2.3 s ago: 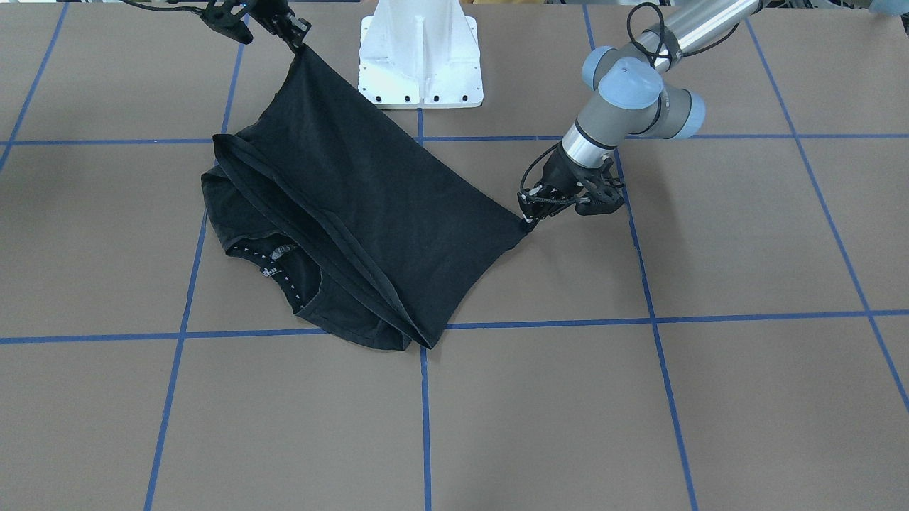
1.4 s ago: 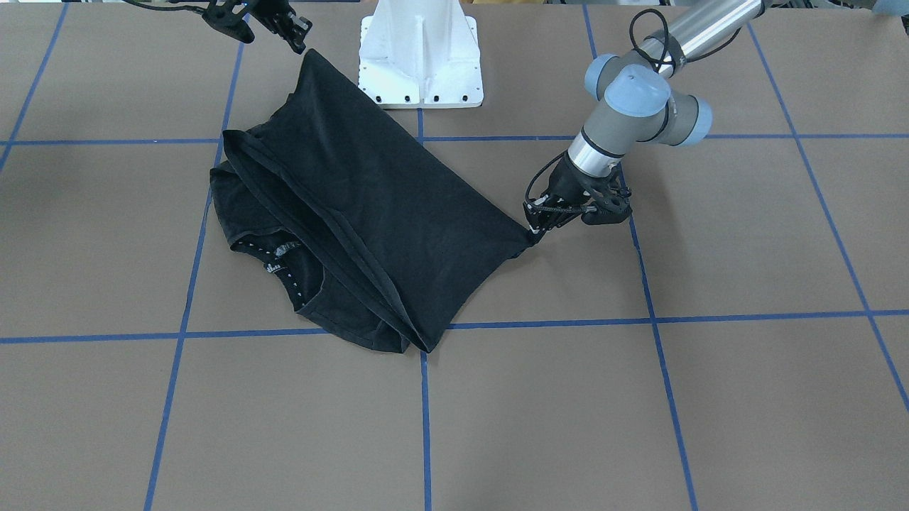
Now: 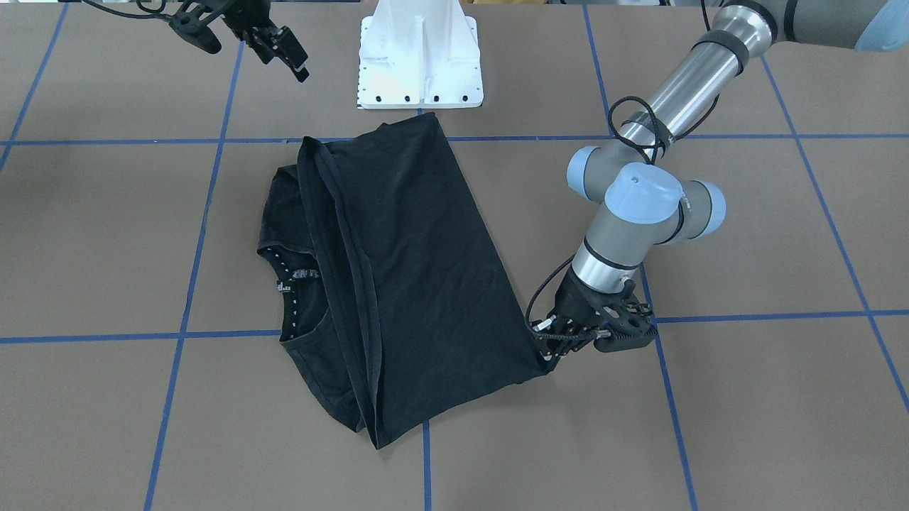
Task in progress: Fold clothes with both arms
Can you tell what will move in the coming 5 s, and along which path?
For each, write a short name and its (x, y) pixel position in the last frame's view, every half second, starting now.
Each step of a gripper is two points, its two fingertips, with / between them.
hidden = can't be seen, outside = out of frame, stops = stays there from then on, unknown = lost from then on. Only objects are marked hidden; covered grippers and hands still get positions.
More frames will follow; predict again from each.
black t-shirt: (382, 282) (387, 291) (392, 300) (398, 309) (398, 309) (398, 309) (398, 309) (398, 309) (398, 309) (394, 302) (391, 295)
robot's left gripper: (544, 368)/(543, 368) (529, 436)/(528, 436) (538, 459)/(526, 460) (597, 415)/(547, 411) (642, 349)/(597, 342) (671, 312)/(629, 304) stops
robot's right gripper: (305, 80)/(272, 64) (301, 103)/(270, 88) (314, 125)/(284, 111) (343, 136)/(303, 129) (378, 144)/(345, 149) (389, 164)/(370, 172) (382, 167)/(365, 175) (379, 165)/(366, 171) (378, 164)/(366, 170) (370, 169)/(370, 169) (344, 154)/(344, 154)

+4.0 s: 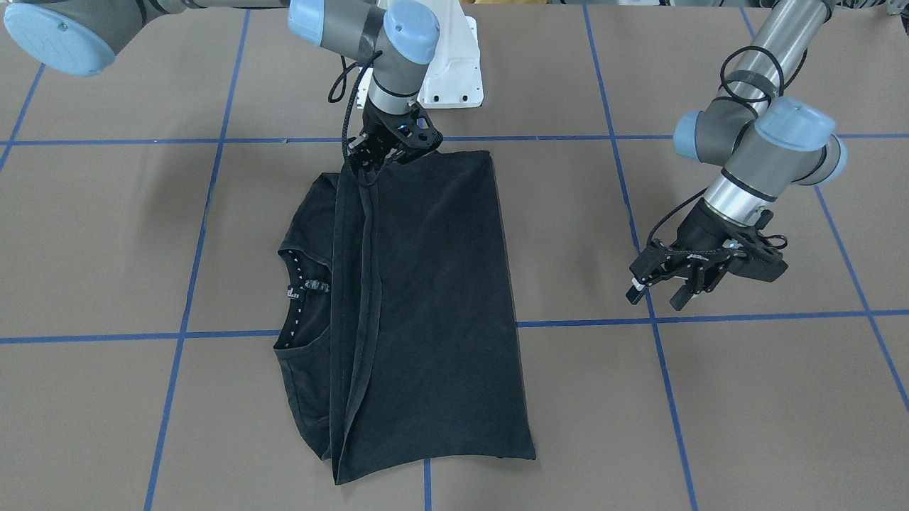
black t-shirt: (398, 309) (395, 302) (391, 295) stops
robot's right gripper: (378, 164)/(366, 170) (371, 168)/(371, 168) (346, 155)/(346, 155) (321, 142)/(321, 142) (336, 143)/(310, 143) (358, 165)/(320, 148) (342, 179)/(317, 158) (337, 177)/(314, 156) (336, 172)/(314, 152) (331, 170)/(316, 156) (327, 161)/(326, 161)

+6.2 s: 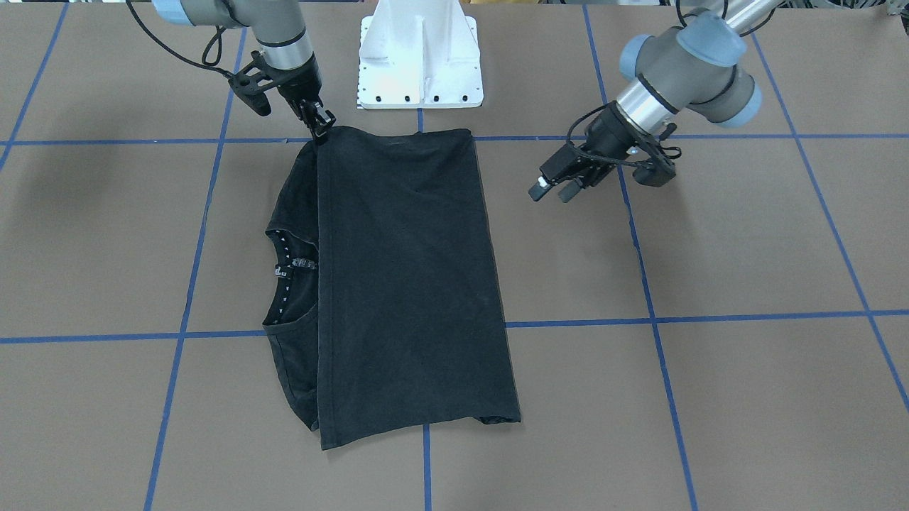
black t-shirt: (386, 284) (386, 284) (386, 284) (386, 283) (385, 276) (381, 262) (378, 248) (375, 238) (377, 258) (379, 281) (380, 292)
robot's left gripper: (546, 192)/(519, 191) (499, 154)/(476, 157) (482, 137)/(463, 140) (475, 135)/(459, 137) (467, 137)/(464, 138) (464, 131)/(463, 131) (471, 100)/(470, 100) (470, 97)/(469, 97) (479, 172)/(479, 172) (494, 242)/(494, 242) (505, 292)/(505, 293)
robot's right gripper: (323, 144)/(323, 143) (324, 143)/(323, 143) (324, 142)/(323, 142) (323, 142)/(323, 142) (323, 142)/(323, 142) (321, 140)/(321, 140) (308, 114)/(308, 114) (302, 106)/(302, 106) (293, 177)/(293, 176) (289, 254)/(288, 254) (288, 308)/(288, 307)

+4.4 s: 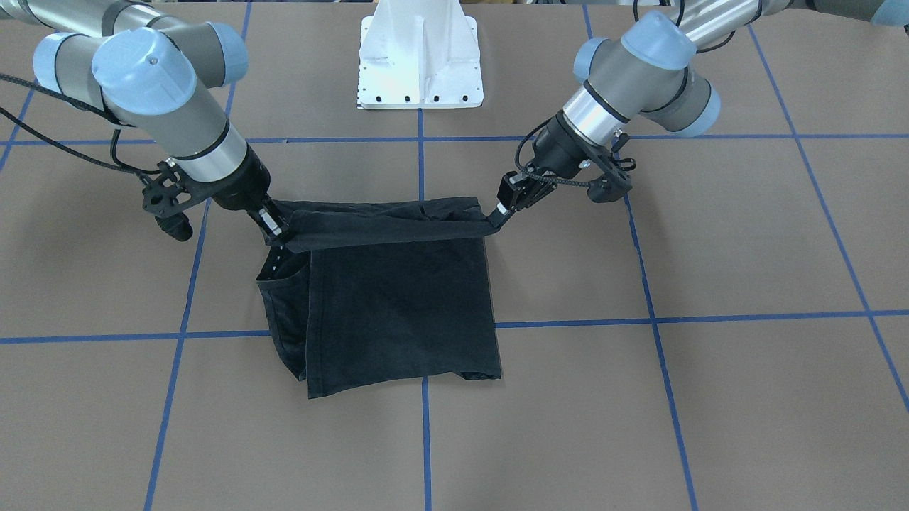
black t-shirt: (379, 278) (380, 290) (381, 301) (382, 306) (384, 311) stops
robot's left gripper: (493, 227)/(492, 227) (502, 286)/(502, 286) (513, 314)/(513, 314) (531, 386)/(518, 391) (555, 396)/(515, 410) (600, 377)/(551, 373) (784, 344)/(727, 323) outside outside outside outside
robot's right gripper: (289, 240)/(289, 240) (287, 299)/(286, 299) (290, 330)/(289, 329) (310, 413)/(292, 388) (308, 452)/(273, 406) (195, 440)/(148, 409) outside outside outside outside outside

